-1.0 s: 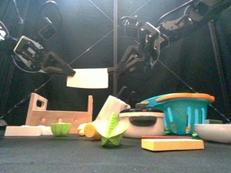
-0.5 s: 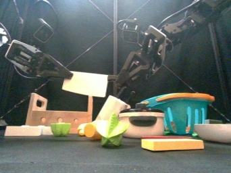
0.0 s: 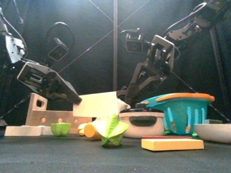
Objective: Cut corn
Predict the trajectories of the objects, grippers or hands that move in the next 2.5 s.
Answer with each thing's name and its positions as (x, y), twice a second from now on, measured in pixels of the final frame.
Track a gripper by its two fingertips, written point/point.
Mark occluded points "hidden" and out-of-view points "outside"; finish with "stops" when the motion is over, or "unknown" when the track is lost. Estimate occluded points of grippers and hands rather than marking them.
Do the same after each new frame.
toy cleaver with black handle: (99, 104) (99, 107) (98, 112) (98, 114) (97, 117) (95, 122)
yellow toy corn: (96, 130) (97, 130) (97, 131) (97, 131) (96, 131) (85, 132)
robot's left gripper: (76, 92)/(72, 90) (77, 95)/(73, 94) (76, 98)/(72, 97) (75, 101)/(71, 100) (73, 103)/(68, 102) (71, 109)/(67, 109)
robot's right gripper: (129, 89)/(129, 92) (130, 96)/(130, 99) (130, 101)/(130, 103) (131, 105)/(131, 107) (129, 107)/(130, 109) (129, 112)/(129, 114)

